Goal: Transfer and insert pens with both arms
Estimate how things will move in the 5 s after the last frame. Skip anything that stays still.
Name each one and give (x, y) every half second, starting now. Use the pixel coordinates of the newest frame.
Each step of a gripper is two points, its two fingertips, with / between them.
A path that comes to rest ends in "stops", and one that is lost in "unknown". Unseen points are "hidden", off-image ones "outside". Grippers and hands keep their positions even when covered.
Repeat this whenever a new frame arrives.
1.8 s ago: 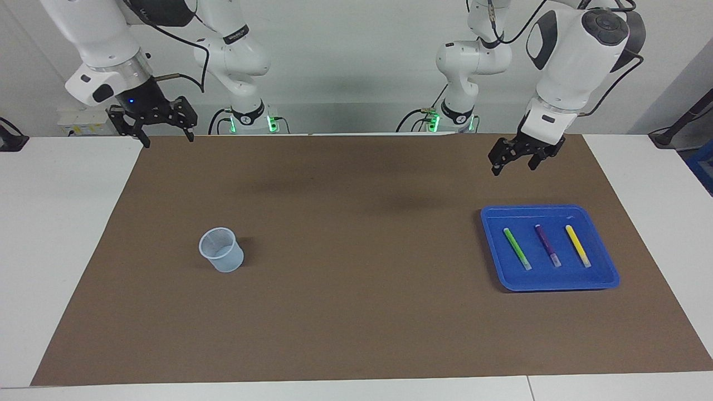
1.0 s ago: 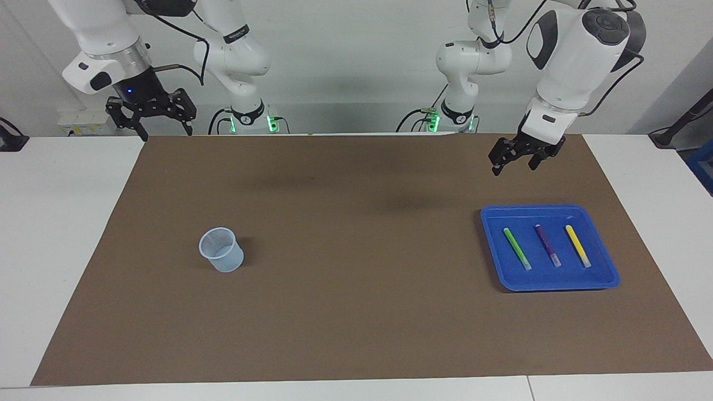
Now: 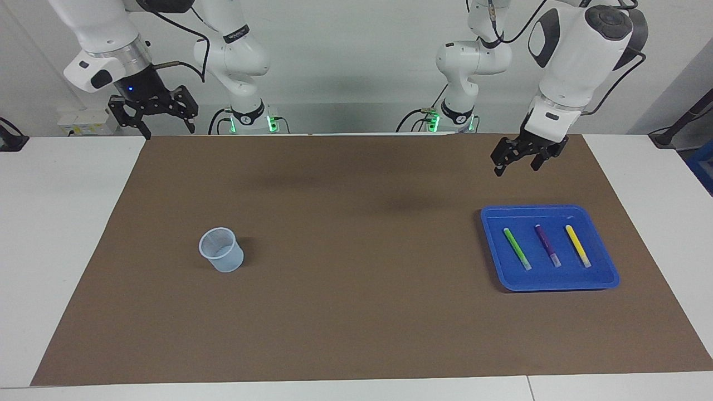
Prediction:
robot's left gripper: (500, 174)/(534, 168) (520, 181)/(553, 174) (530, 221)/(561, 213) (531, 239)/(561, 231) (520, 254)/(547, 246) (516, 255)/(541, 248) (511, 256)/(535, 249) (511, 256)/(531, 251) (511, 257)/(525, 252) (514, 256)/(520, 254) (517, 254)/(522, 252)
robot's right gripper: (150, 135)/(191, 130) (150, 134)/(191, 129) (152, 132)/(193, 127) (150, 131)/(191, 126) (156, 131)/(196, 125) (160, 134)/(200, 128) (151, 124)/(194, 118) (146, 117)/(189, 110) (155, 131)/(195, 124) (167, 147)/(205, 139) (188, 161)/(225, 152)

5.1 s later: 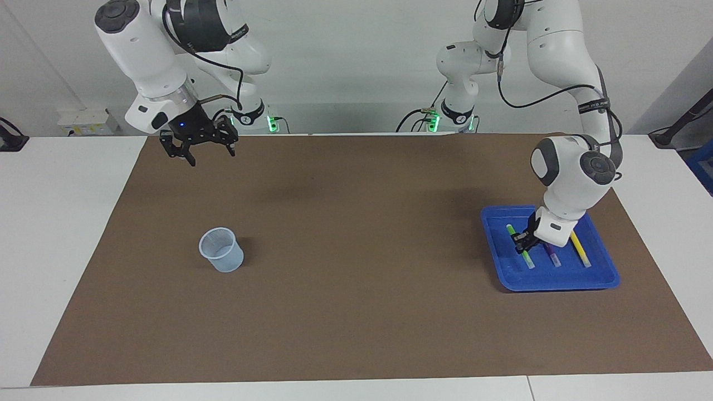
green pen: (520, 246) (516, 237) (483, 233) (448, 225) (407, 219) (379, 214) (357, 209) (338, 206) (329, 206) (323, 206) (323, 206)
robot's left gripper: (520, 252)/(525, 251) (517, 244)/(521, 242) (484, 240)/(488, 237) (448, 232)/(451, 228) (410, 226)/(411, 222) (382, 221)/(382, 216) (361, 217)/(361, 212) (339, 211)/(338, 207) (326, 208)/(326, 204) stops
robot's right gripper: (195, 162)/(232, 153) (200, 166)/(236, 157) (201, 166)/(236, 157) (201, 165)/(236, 157) (227, 163)/(259, 155) (273, 174)/(303, 164) (282, 189)/(310, 177) (289, 202)/(316, 186) (286, 214)/(311, 196) (294, 210)/(310, 197) (295, 208)/(308, 199)

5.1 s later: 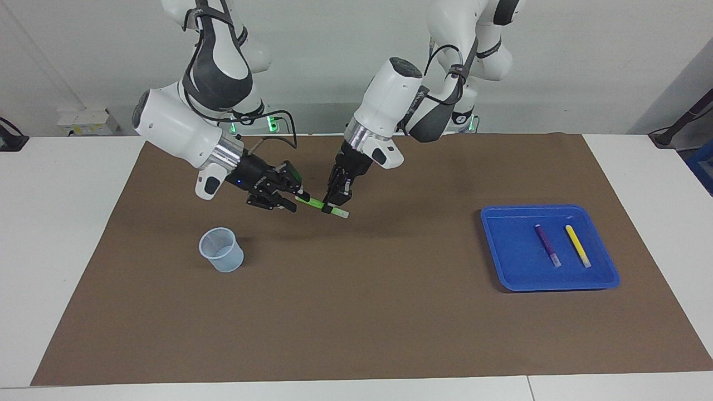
green pen: (323, 206) (322, 206) (321, 207) (316, 207) (290, 212) (248, 215) (212, 224) (212, 240) (214, 247) (218, 249) (224, 252)
robot's left gripper: (325, 212)/(325, 208) (324, 213)/(324, 209) (324, 213)/(324, 209) (322, 212)/(321, 208) (326, 218)/(323, 201) (373, 235)/(365, 209) (423, 249)/(414, 223) (486, 252)/(484, 226) (513, 245)/(524, 223) (542, 237)/(564, 224) (546, 237)/(577, 231)
robot's right gripper: (295, 208)/(308, 199) (301, 206)/(309, 199) (303, 204)/(309, 199) (300, 202)/(306, 198) (280, 207)/(285, 204) (238, 209)/(245, 206) (199, 215)/(206, 213) (199, 232)/(207, 230) (194, 237)/(212, 233) (178, 221)/(209, 214) (160, 181)/(195, 174)

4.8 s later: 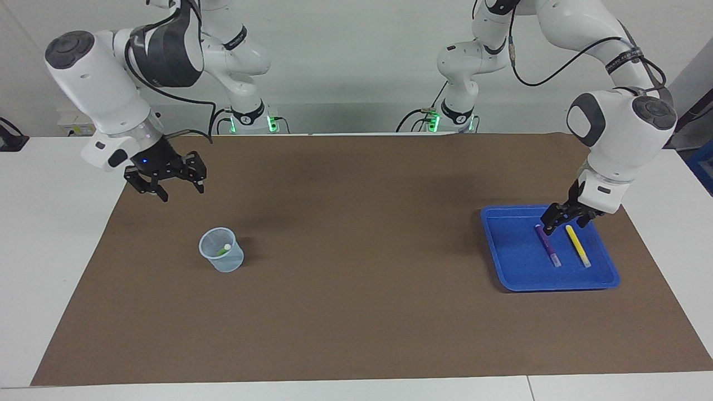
purple pen: (548, 246) (548, 246) (548, 246) (548, 246) (546, 246) (544, 246) (541, 243) (524, 237) (493, 235) (467, 236) (427, 233)
robot's left gripper: (549, 233)/(580, 225) (542, 240)/(572, 235) (542, 247)/(568, 242) (538, 252)/(560, 248) (539, 252)/(552, 250) (543, 252)/(548, 251) (542, 249)/(548, 248) (526, 244)/(530, 242) (498, 243)/(501, 239) (469, 243)/(470, 238) (439, 243)/(438, 238)
robot's right gripper: (167, 198)/(200, 190) (157, 173)/(193, 165) (161, 174)/(196, 167) (162, 175)/(197, 167) (162, 175)/(198, 167) (163, 175)/(198, 168) (163, 175)/(198, 168) (163, 175)/(199, 167) (186, 175)/(218, 164) (223, 175)/(249, 160) (276, 185)/(299, 169)

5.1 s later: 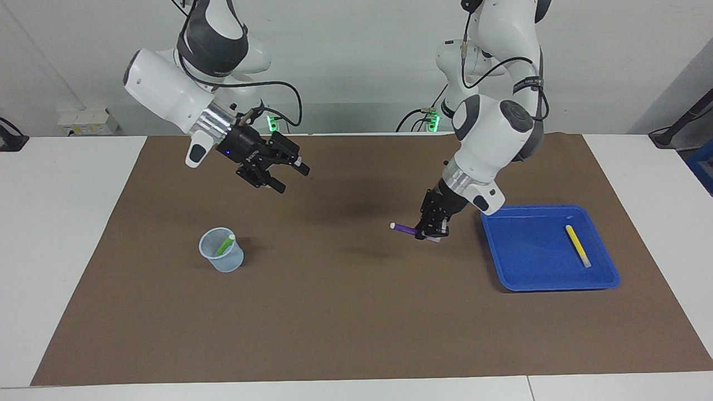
purple pen: (416, 232) (373, 218) (336, 204) (329, 201) (329, 203) (328, 204) (328, 206) (321, 207) (295, 210) (242, 212) (210, 226)
robot's left gripper: (422, 239)/(421, 234) (368, 224)/(367, 219) (337, 210)/(337, 206) (332, 207)/(332, 203) (332, 209)/(332, 204) (332, 211)/(331, 207) (332, 212)/(331, 208) (339, 219)/(336, 203) (378, 231)/(370, 207) (440, 240)/(438, 215) (479, 230)/(488, 210)
robot's right gripper: (284, 189)/(306, 173) (298, 204)/(320, 187) (301, 209)/(324, 192) (305, 209)/(323, 195) (310, 207)/(321, 199) (314, 205)/(322, 199) (316, 204)/(321, 200) (311, 206)/(316, 202) (287, 207)/(293, 203) (230, 208)/(238, 205) (196, 221)/(204, 219)

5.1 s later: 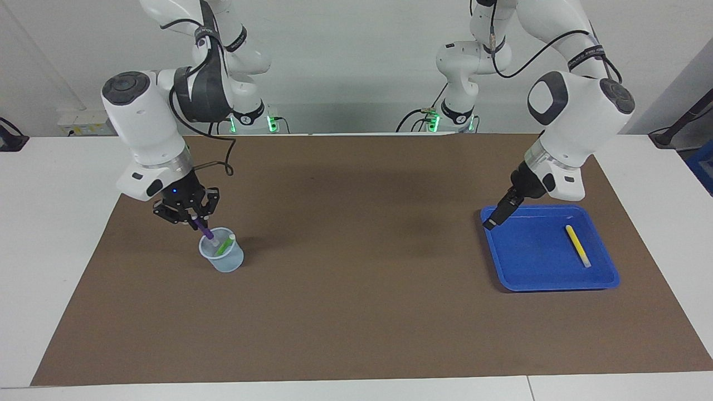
purple pen: (205, 231) (211, 244) (212, 251) stops
yellow pen: (578, 246) (578, 246) (578, 246) (578, 246) (578, 246) (578, 246) (576, 246) (571, 246) (562, 247) (547, 248) (510, 243)
robot's left gripper: (490, 227)/(503, 209) (528, 218)/(553, 209) (559, 219)/(590, 214) (565, 237)/(598, 237) (561, 248)/(593, 249) (565, 248)/(595, 248) (567, 251)/(582, 251) (570, 250)/(575, 250) (563, 252)/(568, 251) (546, 255)/(550, 253) (512, 250)/(514, 246)
robot's right gripper: (196, 228)/(204, 226) (199, 239)/(207, 237) (197, 243)/(210, 240) (166, 220)/(206, 213) (155, 208)/(196, 200) (156, 205)/(197, 197) (173, 205)/(211, 195) (195, 203)/(229, 190) (213, 204)/(247, 190) (217, 205)/(249, 191) (229, 204)/(259, 190)

